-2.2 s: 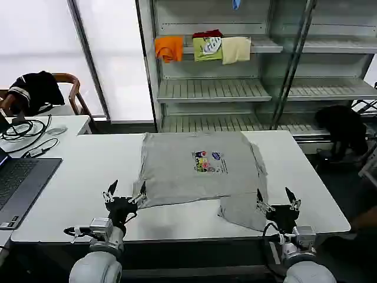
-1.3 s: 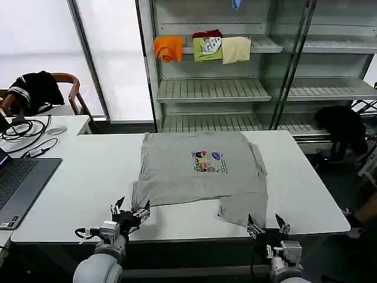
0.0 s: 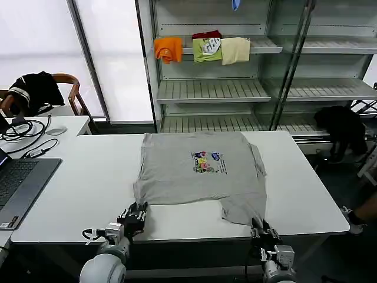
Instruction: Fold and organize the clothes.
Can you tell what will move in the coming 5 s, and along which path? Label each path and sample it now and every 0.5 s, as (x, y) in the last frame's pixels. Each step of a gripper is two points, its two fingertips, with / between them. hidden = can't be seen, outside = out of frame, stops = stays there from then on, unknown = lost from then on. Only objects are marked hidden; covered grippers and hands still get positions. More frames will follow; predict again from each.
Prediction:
gray printed T-shirt: (203, 172) (202, 171) (201, 169) (200, 167) (199, 159) stops
robot's left gripper: (142, 206)/(143, 206) (140, 205)/(140, 205) (137, 201)/(138, 201) (138, 182)/(138, 182) (139, 161)/(139, 161) (139, 158)/(139, 158) (132, 161)/(150, 161) (132, 160)/(150, 160) (129, 162)/(148, 163) (130, 169)/(149, 170) (130, 173)/(149, 175)
robot's right gripper: (257, 218)/(257, 218) (258, 215)/(258, 215) (259, 202)/(259, 202) (263, 170)/(263, 170) (250, 145)/(250, 145) (237, 141)/(237, 141) (229, 147)/(247, 147) (233, 145)/(251, 146) (243, 148)/(263, 149) (246, 157)/(265, 157) (245, 165)/(264, 167)

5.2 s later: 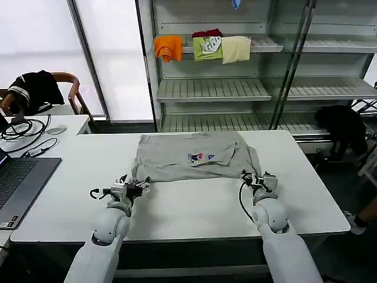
gray printed T-shirt: (197, 157) (198, 158) (198, 158) (200, 164) (203, 176) (204, 188) (204, 194) stops
robot's left gripper: (130, 174)/(148, 176) (139, 178)/(139, 178) (137, 180)/(137, 180) (135, 182)/(135, 183) (133, 195)/(134, 196) (130, 214)/(131, 214) (121, 222)/(144, 225) (115, 209)/(140, 212) (111, 180)/(136, 185) (118, 155)/(140, 160) (130, 143)/(149, 147)
robot's right gripper: (245, 167)/(263, 169) (253, 173)/(253, 173) (256, 175)/(256, 175) (264, 177)/(264, 177) (269, 193)/(269, 193) (271, 211)/(271, 211) (261, 218)/(284, 220) (280, 196)/(305, 200) (286, 160)/(310, 164) (257, 137)/(278, 136) (239, 129)/(258, 127)

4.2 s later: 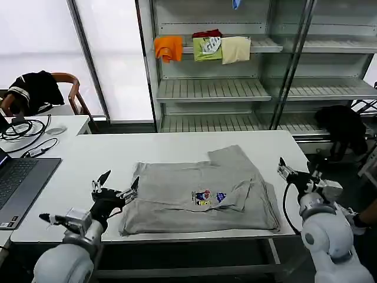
robot's left gripper: (114, 170)/(138, 175) (123, 149)/(144, 154) (132, 145)/(150, 148) (131, 153)/(148, 156) (129, 157)/(146, 160) (137, 161)/(141, 162) (142, 164)/(142, 164) (143, 163)/(144, 163) (140, 159)/(141, 159) (138, 162)/(139, 162) (141, 177)/(141, 178)
robot's right gripper: (277, 147)/(300, 150) (248, 133)/(268, 132) (237, 129)/(255, 127) (234, 137)/(250, 135) (232, 142)/(248, 140) (230, 147)/(246, 145) (239, 150)/(239, 150) (240, 150)/(240, 150) (241, 137)/(241, 137) (249, 136)/(249, 136) (259, 159)/(259, 159)

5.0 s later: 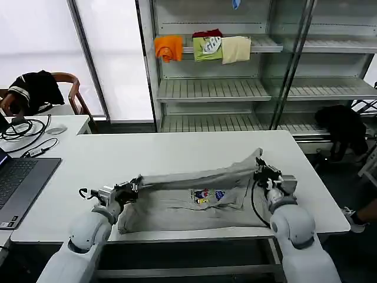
gray printed T-shirt: (202, 199) (202, 203) (201, 208) (201, 208) (201, 208) (202, 208) (202, 207) (194, 206) (162, 202) (112, 198) (119, 197)
robot's left gripper: (141, 177)/(141, 178) (141, 189)/(141, 189) (133, 189)/(152, 195) (131, 182)/(150, 188) (125, 184)/(145, 187) (126, 191)/(146, 193) (138, 197)/(139, 197) (135, 194)/(135, 194) (94, 183)/(94, 183) (41, 175)/(41, 175) (96, 174)/(96, 174)
robot's right gripper: (259, 159)/(259, 159) (263, 187)/(263, 187) (259, 198)/(262, 198) (252, 200)/(275, 200) (272, 183)/(297, 184) (280, 179)/(306, 180) (282, 175)/(308, 177) (284, 174)/(310, 176) (283, 170)/(309, 172) (286, 170)/(311, 172) (292, 177)/(318, 180)

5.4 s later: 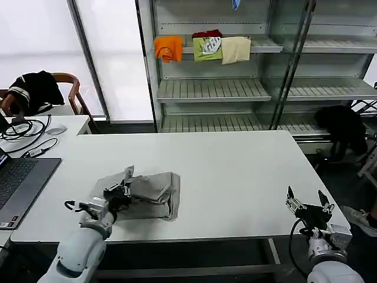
gray printed T-shirt: (136, 196) (141, 196) (145, 196) stops
robot's left gripper: (132, 177)/(132, 177) (159, 177)/(159, 177) (163, 174)/(182, 181) (177, 178)/(196, 185) (155, 169)/(175, 173) (106, 181)/(128, 182) (94, 186)/(116, 187) (107, 188)/(126, 188) (110, 189)/(129, 189) (124, 192)/(124, 192) (123, 193)/(123, 193)
robot's right gripper: (291, 184)/(317, 187) (289, 189)/(315, 192) (286, 192)/(311, 195) (284, 190)/(309, 193) (275, 183)/(300, 185) (262, 176)/(285, 177) (258, 175)/(280, 176) (259, 178)/(282, 178) (260, 180)/(283, 181) (263, 180)/(286, 181) (265, 178)/(288, 179)

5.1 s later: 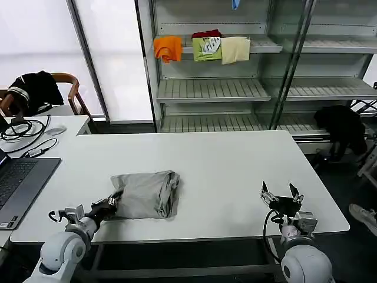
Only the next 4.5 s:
gray printed T-shirt: (144, 195) (107, 189) (61, 176) (84, 178) (137, 186) (163, 184) stops
robot's left gripper: (121, 192)/(121, 192) (81, 181)/(81, 181) (31, 157)/(31, 157) (92, 172)/(92, 172) (162, 181)/(167, 184) (196, 165)/(215, 173) (193, 150)/(213, 156) (144, 148)/(165, 152) (113, 156)/(136, 157) (116, 160)/(139, 159)
robot's right gripper: (265, 178)/(288, 180) (263, 177)/(286, 178) (263, 177)/(286, 179) (275, 182)/(299, 185) (284, 188)/(309, 192) (281, 189)/(305, 193) (262, 186)/(284, 190) (218, 176)/(236, 179) (206, 170)/(225, 173) (257, 168)/(279, 170)

